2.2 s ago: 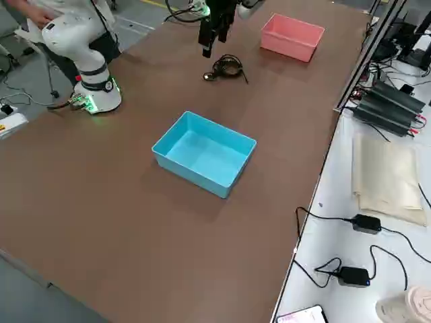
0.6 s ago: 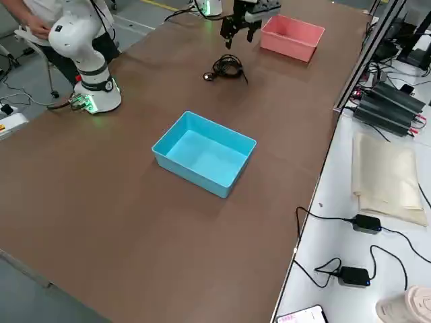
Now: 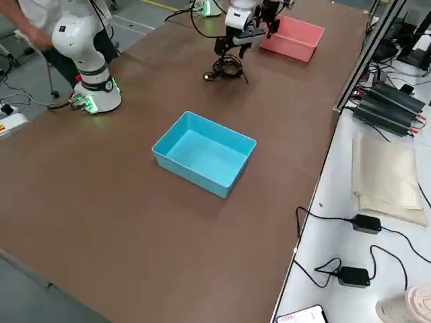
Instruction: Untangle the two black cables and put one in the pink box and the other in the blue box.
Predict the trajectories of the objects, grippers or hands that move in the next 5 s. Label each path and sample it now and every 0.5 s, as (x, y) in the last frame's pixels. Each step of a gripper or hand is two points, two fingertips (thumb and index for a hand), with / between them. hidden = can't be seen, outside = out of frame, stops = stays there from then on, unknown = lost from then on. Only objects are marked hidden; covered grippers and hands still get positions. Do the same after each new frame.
thin black cable: (227, 69) (227, 69) (227, 69) (227, 70) (227, 71) (228, 71) (230, 67) (233, 63) (232, 57) (231, 51) (232, 48)
coiled black cable: (224, 68) (224, 68) (224, 68) (226, 69) (227, 70) (228, 70) (233, 64) (237, 59) (237, 52) (237, 46) (239, 43)
left gripper: (222, 59)/(241, 58) (219, 67)/(239, 66) (217, 74)/(236, 73) (218, 75)/(232, 74) (220, 75)/(229, 75) (222, 74)/(226, 74) (224, 69)/(228, 69) (226, 65)/(230, 65) (225, 59)/(229, 59) (225, 55)/(228, 55) (226, 52)/(229, 52)
right gripper: (256, 31)/(269, 38) (246, 48)/(259, 54) (238, 62)/(251, 68) (237, 66)/(247, 70) (237, 70)/(243, 72) (237, 71)/(241, 73) (243, 65)/(246, 66) (248, 59)/(251, 60) (248, 52)/(252, 53) (249, 46)/(253, 47) (253, 43)/(255, 44)
hand on the right: outside outside outside outside outside (108, 14)/(112, 17) (112, 18)/(115, 21) (115, 22)/(118, 25) (116, 21)/(119, 24) (117, 20)/(119, 24) outside

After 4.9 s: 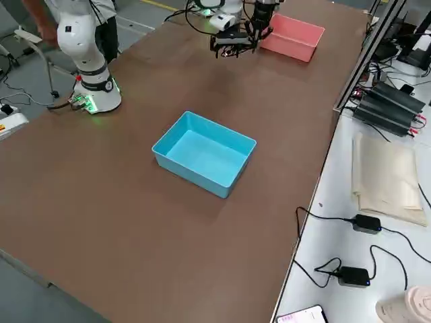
thin black cable: (232, 48) (234, 48) (236, 47) (230, 55) (213, 74) (197, 93) (197, 118) (205, 140) (208, 151) (211, 160) (211, 160)
coiled black cable: (239, 44) (241, 42) (242, 40) (249, 35) (262, 28) (275, 20) (284, 19) (287, 24) (288, 32) (290, 38) (290, 38)
left gripper: (226, 52)/(229, 52) (228, 51)/(231, 50) (230, 49)/(234, 48) (228, 57)/(232, 57) (221, 81)/(224, 80) (213, 104)/(216, 104) (217, 130)/(220, 130) (225, 144)/(231, 141) (226, 136)/(240, 130) (227, 122)/(246, 112) (222, 79)/(241, 67)
right gripper: (253, 43)/(255, 44) (253, 43)/(256, 44) (254, 42)/(257, 43) (260, 39)/(262, 40) (272, 33)/(275, 34) (285, 26)/(288, 27) (292, 25)/(296, 27) (294, 27)/(298, 28) outside outside outside

